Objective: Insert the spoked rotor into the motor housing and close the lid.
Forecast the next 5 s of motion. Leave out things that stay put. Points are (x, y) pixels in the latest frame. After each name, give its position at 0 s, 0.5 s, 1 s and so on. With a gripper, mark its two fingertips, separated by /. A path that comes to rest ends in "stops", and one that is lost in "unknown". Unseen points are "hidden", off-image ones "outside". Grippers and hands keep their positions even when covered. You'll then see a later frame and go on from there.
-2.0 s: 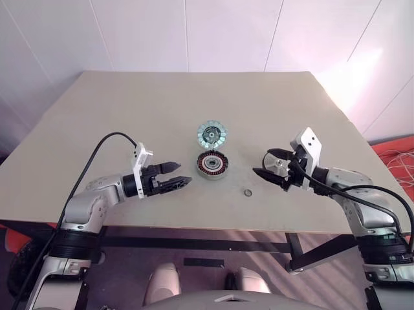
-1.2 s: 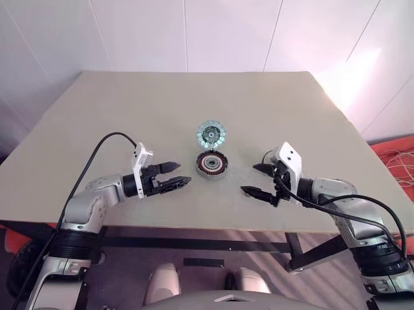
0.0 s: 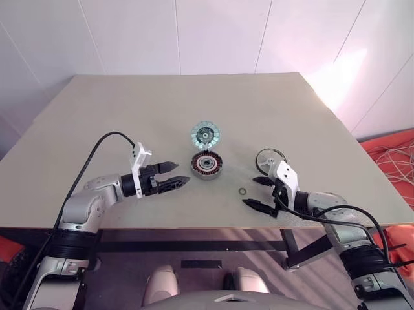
small metal ring: (243, 191) (245, 192) (245, 192) (245, 192) (245, 192) (245, 191) (242, 188) (229, 178) (216, 168) (208, 162) (207, 162)
right gripper: (252, 179)/(242, 200) (246, 176)/(236, 198) (245, 179)/(235, 201) (243, 179)/(234, 199) (244, 183)/(238, 196) (245, 185)/(241, 195) (243, 184)/(240, 192) (229, 174)/(227, 181) (216, 165)/(214, 170) (208, 159)/(206, 164) (207, 158)/(204, 164)

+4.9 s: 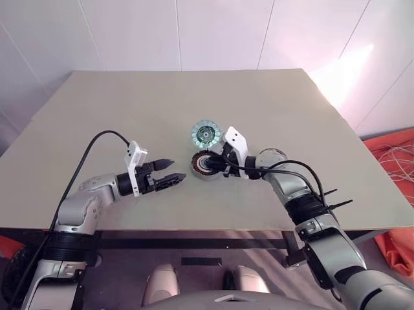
right gripper: (207, 159)/(205, 164) (206, 156)/(202, 165) (204, 154)/(199, 165) (201, 162)/(199, 166) (202, 163)/(200, 166) (203, 161)/(201, 165) (202, 156)/(200, 160) (201, 157)/(200, 160) (201, 157)/(199, 161) (205, 153)/(204, 156) (238, 136)/(236, 139)

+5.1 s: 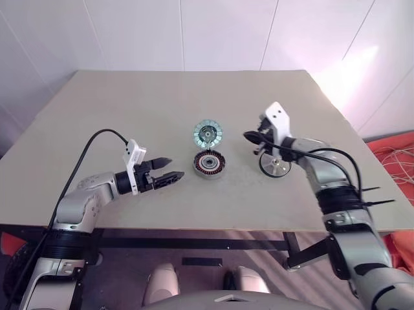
spoked rotor: (275, 163) (273, 162) (276, 163) (276, 163) (276, 163) (274, 162) (272, 158) (242, 150) (218, 155) (211, 155) (210, 157)
right gripper: (245, 132)/(243, 135) (296, 135)/(282, 144) (296, 150)/(291, 151) (288, 157)/(288, 159) (281, 162)/(284, 166) (274, 159)/(277, 162) (274, 155)/(277, 158) (246, 147)/(248, 149) (221, 149)/(224, 152) (215, 149)/(218, 153) (213, 150)/(216, 154)

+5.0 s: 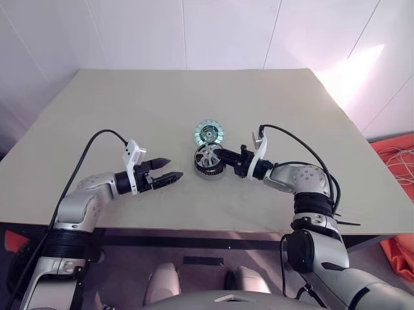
spoked rotor: (210, 157) (210, 160) (210, 160) (210, 160) (213, 158) (216, 157) (220, 156) stops
motor housing with copper coils: (210, 165) (210, 165) (210, 165) (210, 165) (215, 161) (218, 160) (221, 161) stops
right gripper: (213, 150)/(215, 154) (213, 154)/(215, 156) (212, 153)/(215, 156) (209, 149)/(216, 158) (211, 143)/(218, 155) (213, 142)/(220, 153) (215, 145)/(223, 154) (216, 145)/(222, 151) (225, 130)/(228, 134) (211, 145)/(213, 150) (221, 145)/(227, 155)

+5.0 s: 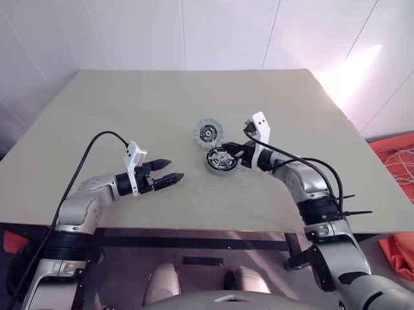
right gripper: (221, 145)/(227, 155) (217, 149)/(219, 155) (215, 146)/(218, 150) (215, 147)/(218, 152) (214, 149)/(218, 154) (215, 149)/(218, 156) (226, 147)/(229, 159) (232, 145)/(236, 166) (229, 150)/(237, 168) (226, 154)/(237, 169) (221, 151)/(233, 169)

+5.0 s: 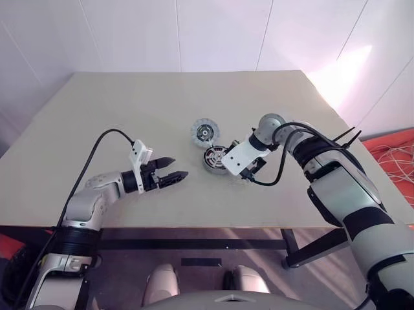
spoked rotor: (219, 158) (221, 156) (219, 156) (221, 156) (226, 152) (228, 163) (215, 162) (211, 161) stops
motor housing with copper coils: (219, 161) (220, 160) (218, 158) (221, 159) (225, 156) (227, 166) (214, 165) (211, 163) stops
round motor lid with circuit board: (205, 132) (210, 129) (208, 127) (218, 129) (243, 136) (256, 153) (245, 154) (243, 154) stops
left gripper: (176, 160)/(189, 172) (175, 160)/(188, 173) (175, 160)/(188, 173) (176, 162)/(189, 174) (177, 165)/(190, 177) (175, 166)/(189, 178) (167, 167)/(182, 179) (165, 167)/(180, 178) (166, 165)/(182, 176) (169, 157)/(183, 169) (174, 154)/(187, 167)
right gripper: (221, 151)/(233, 169) (223, 154)/(229, 163) (221, 153)/(228, 162) (222, 155)/(229, 165) (220, 152)/(223, 164) (222, 160)/(218, 169) (206, 158)/(203, 167) (202, 154)/(199, 161) (186, 129)/(184, 134) (258, 118)/(254, 121) (291, 129)/(289, 138)

